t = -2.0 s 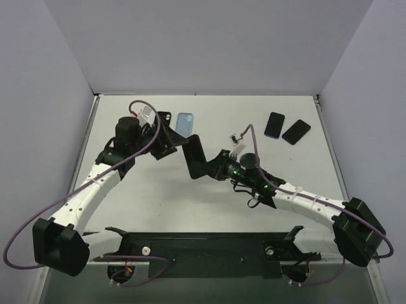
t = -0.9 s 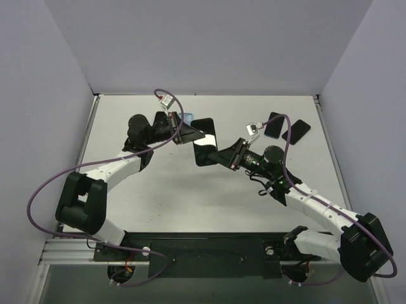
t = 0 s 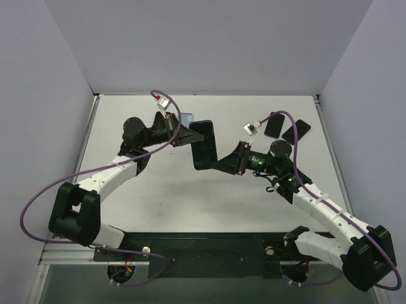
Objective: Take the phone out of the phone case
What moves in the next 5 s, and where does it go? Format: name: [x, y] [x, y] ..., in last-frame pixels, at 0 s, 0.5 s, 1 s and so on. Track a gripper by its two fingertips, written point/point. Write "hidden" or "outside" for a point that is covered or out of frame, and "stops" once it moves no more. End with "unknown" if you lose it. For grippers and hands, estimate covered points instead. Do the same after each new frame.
black smartphone: [204, 145] [202, 149] [197, 154] [194, 143] [196, 140] stops
black phone case: [204, 145] [202, 149] [197, 154] [194, 143] [196, 140] stops
robot's left gripper: [203, 137]/[203, 137] [202, 141]/[202, 140] [198, 147]/[197, 146] [197, 133]/[195, 132] [196, 132]/[196, 131] [192, 131]/[192, 131] stops
robot's right gripper: [212, 165]/[213, 165] [211, 173]/[211, 172] [207, 183]/[207, 180] [207, 163]/[209, 163] [214, 161]/[221, 161] [224, 160]/[229, 160] [206, 156]/[210, 158] [212, 155]/[217, 157] [209, 155]/[213, 156] stops

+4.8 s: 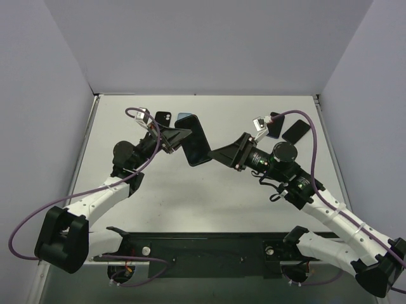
black smartphone: [193, 141] [196, 139] [198, 136] [204, 130] [217, 124] [222, 126] [224, 127] [219, 126] [222, 122] [220, 126] [221, 126]
black phone case: [193, 141] [196, 139] [198, 136] [204, 130] [217, 124] [222, 126] [224, 127] [219, 126] [222, 122] [220, 126] [221, 126]
robot's left gripper: [192, 131]/[191, 130] [193, 131]/[192, 130] [201, 126]/[201, 125] [206, 123]/[206, 122] [210, 146]/[212, 146] [212, 149]/[214, 152] [213, 147]/[213, 148] [205, 150]/[205, 151] [198, 148]/[200, 151] [198, 141]/[199, 149] [206, 141]/[205, 144]
robot's right gripper: [208, 153]/[213, 155] [206, 153]/[210, 155] [200, 152]/[202, 153] [200, 151]/[201, 151] [216, 141]/[217, 142] [219, 143]/[219, 144] [221, 146]/[221, 147] [217, 147]/[217, 148] [224, 139]/[222, 140] [221, 143]/[220, 144] [221, 143]/[220, 145]

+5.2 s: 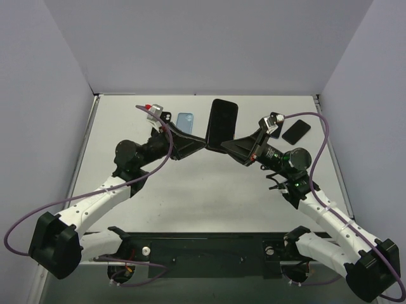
black smartphone: [221, 126] [222, 126] [215, 144] [255, 147] [268, 152] [286, 143] [274, 119] [265, 118] [262, 117] [261, 116] [259, 119]
black phone case: [221, 126] [222, 126] [208, 112] [206, 128] stops
robot's left gripper: [206, 140]/[206, 142] [210, 139]/[211, 139] [199, 126]/[199, 126] [198, 134]/[198, 134] [201, 133]/[201, 133] [197, 134]/[201, 132] [187, 132]/[198, 129] [177, 139]/[189, 137] [173, 142]/[185, 141] [176, 143]/[188, 142] [177, 144]/[189, 143]
robot's right gripper: [221, 144]/[220, 145] [219, 146]/[218, 147] [214, 162]/[215, 162] [249, 165]/[251, 166] [262, 169]/[265, 170] [280, 153]/[282, 155] [266, 127]/[267, 129] [254, 122]/[256, 123] [259, 124]/[260, 126] [257, 123]/[257, 125] [257, 127]/[258, 129]

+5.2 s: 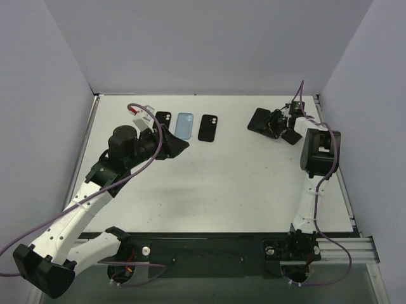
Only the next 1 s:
robot's left gripper: [176, 144]/[188, 143] [177, 145]/[189, 144] [167, 139]/[181, 139]
robot's right gripper: [257, 128]/[261, 133] [264, 131]/[271, 137] [256, 141]/[270, 145]

